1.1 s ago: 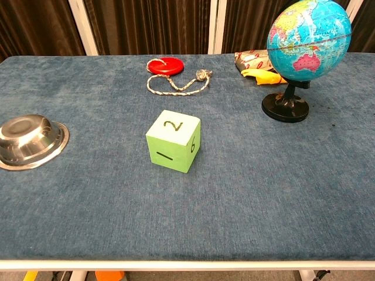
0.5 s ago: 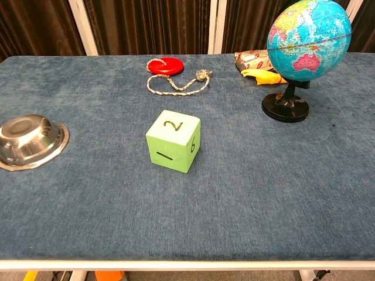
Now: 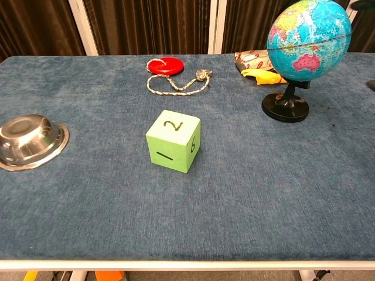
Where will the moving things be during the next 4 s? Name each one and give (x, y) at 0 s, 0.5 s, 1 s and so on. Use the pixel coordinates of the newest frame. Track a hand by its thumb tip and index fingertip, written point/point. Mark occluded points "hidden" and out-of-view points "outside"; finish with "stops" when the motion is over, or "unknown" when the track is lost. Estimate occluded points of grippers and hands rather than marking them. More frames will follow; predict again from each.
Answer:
black robot hand: (367, 84)/(352, 6) (347, 93)/(324, 25) outside (349, 98)/(326, 24) outside outside outside (330, 104)/(306, 37) outside

